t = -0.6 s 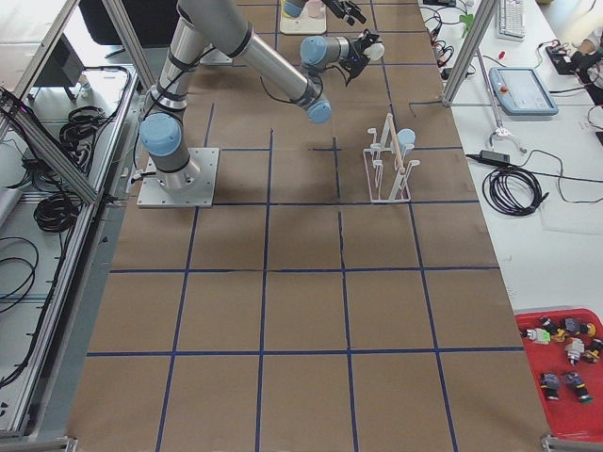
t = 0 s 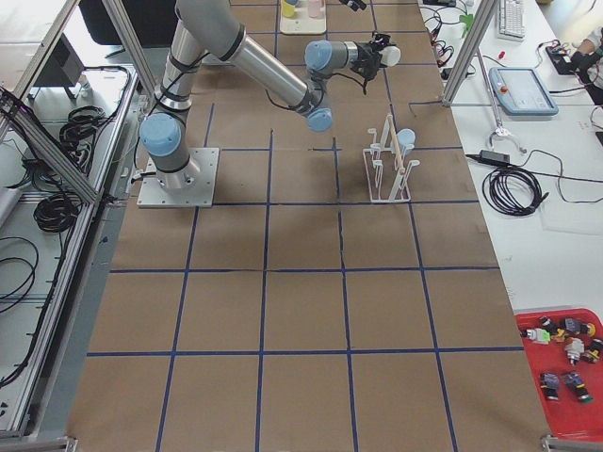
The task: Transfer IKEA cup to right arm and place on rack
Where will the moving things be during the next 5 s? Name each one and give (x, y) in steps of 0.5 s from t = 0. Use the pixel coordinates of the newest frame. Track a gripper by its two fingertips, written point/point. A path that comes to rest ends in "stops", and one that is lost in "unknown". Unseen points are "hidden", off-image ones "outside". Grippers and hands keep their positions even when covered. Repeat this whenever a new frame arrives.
white IKEA cup: (389, 56) (401, 64) (413, 73) (418, 104) (422, 127) (425, 134) (429, 140) (428, 144) (425, 147) (423, 149) (411, 167)
robot's left gripper: (366, 11)/(359, 12) (370, 2)/(369, 3) outside/(353, 1) outside stops
robot's right gripper: (394, 47)/(386, 65) (402, 52)/(403, 73) (413, 67)/(418, 86) (420, 100)/(427, 118) (422, 128)/(430, 144) (428, 136)/(436, 152) (431, 139)/(439, 155) (429, 138)/(437, 155) (426, 143)/(434, 160) (424, 145)/(432, 162) (422, 141)/(432, 163)

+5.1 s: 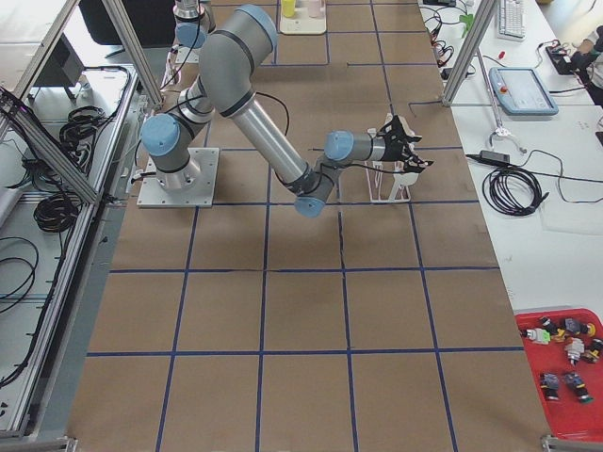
robot's right gripper: (422, 140)/(433, 163) (428, 120)/(440, 143) (422, 105)/(431, 132) (407, 116)/(410, 141) (379, 97)/(381, 122) (329, 74)/(331, 98) (310, 65)/(313, 85) (297, 63)/(300, 83) (297, 69)/(299, 88) stops

